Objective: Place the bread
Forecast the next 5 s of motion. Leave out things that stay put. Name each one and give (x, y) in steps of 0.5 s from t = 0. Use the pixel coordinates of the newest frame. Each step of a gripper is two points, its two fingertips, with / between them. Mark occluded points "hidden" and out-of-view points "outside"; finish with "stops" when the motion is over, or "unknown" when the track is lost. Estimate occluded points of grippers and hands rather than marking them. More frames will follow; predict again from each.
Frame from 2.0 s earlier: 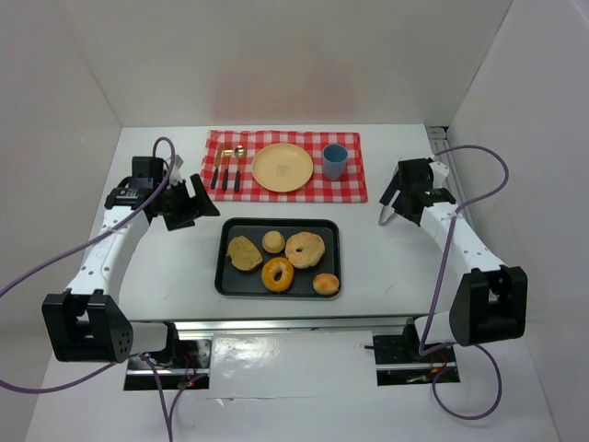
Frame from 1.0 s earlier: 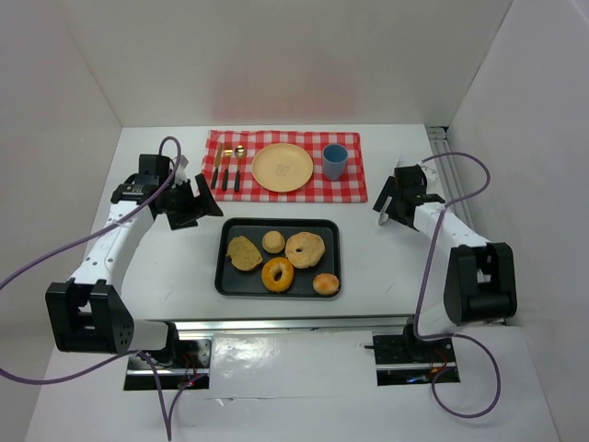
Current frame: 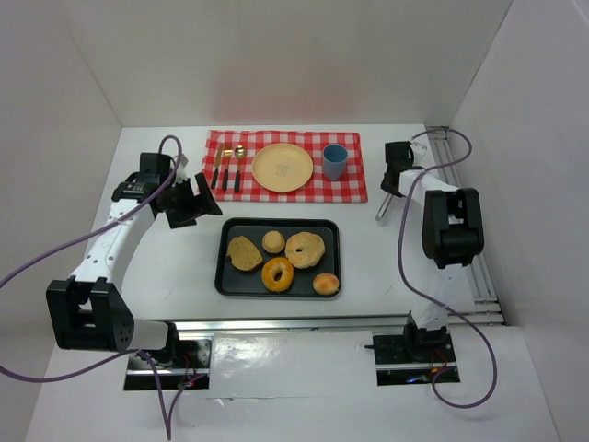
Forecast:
metal tongs: (393, 189) (360, 205) (344, 249) (340, 255) (336, 260) (329, 247) (306, 197) (295, 172) (305, 162) (343, 246) (347, 281)
large pale bagel: (305, 250) (305, 250) (305, 250) (305, 250) (305, 250) (299, 238) (280, 189) (275, 169) stops
robot's left gripper: (196, 222)/(220, 212) (174, 220)/(203, 208) (220, 219)/(246, 214) (218, 213)/(244, 209) (216, 213)/(242, 210) (210, 216)/(238, 212) (197, 211)/(226, 207) (193, 213)/(222, 208) (196, 214)/(224, 209) (197, 215)/(225, 210) (200, 218)/(228, 212)
robot's right gripper: (392, 188)/(396, 190) (352, 204)/(362, 206) (335, 252)/(351, 254) (332, 257)/(349, 261) (328, 263)/(347, 267) (327, 251)/(337, 253) (302, 187)/(309, 187) (290, 175)/(305, 176) (299, 163)/(316, 165) (340, 253)/(359, 251) (338, 287)/(357, 282)

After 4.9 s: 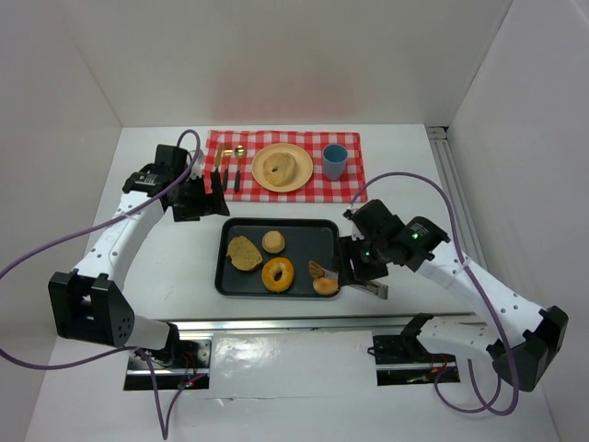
metal tongs: (347, 279) (345, 287) (344, 288) (329, 255) (308, 205) (305, 171) (307, 168) (304, 174) (304, 175) (305, 170) (305, 168)
small golden-orange bun: (326, 284) (325, 284) (326, 284) (310, 246) (293, 193) (298, 159) (301, 155) (298, 154) (297, 155) stops
robot's right gripper: (339, 283)/(358, 279) (340, 292)/(360, 286) (339, 294)/(356, 287) (336, 272)/(346, 268) (296, 202)/(306, 200) (311, 166)/(321, 166) (304, 172)/(315, 171) (297, 176)/(309, 175) (299, 183)/(314, 182) (299, 175)/(315, 174) (298, 174)/(316, 174)

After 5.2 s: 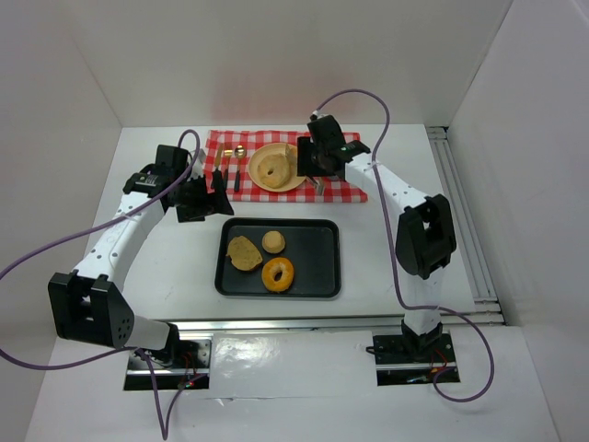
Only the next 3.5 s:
metal tongs: (305, 168) (307, 166) (324, 159) (398, 149) (401, 178) (397, 182) (394, 185) (393, 186)
robot's left gripper: (205, 218)/(232, 212) (207, 217)/(233, 211) (208, 218)/(235, 211) (208, 211)/(235, 205) (206, 208)/(233, 201) stops
robot's right gripper: (299, 172)/(317, 171) (301, 169)/(319, 169) (304, 159)/(323, 160) (399, 150)/(419, 158) (393, 181)/(412, 188) (390, 154)/(416, 166) (387, 210)/(414, 223) (388, 221)/(415, 236)

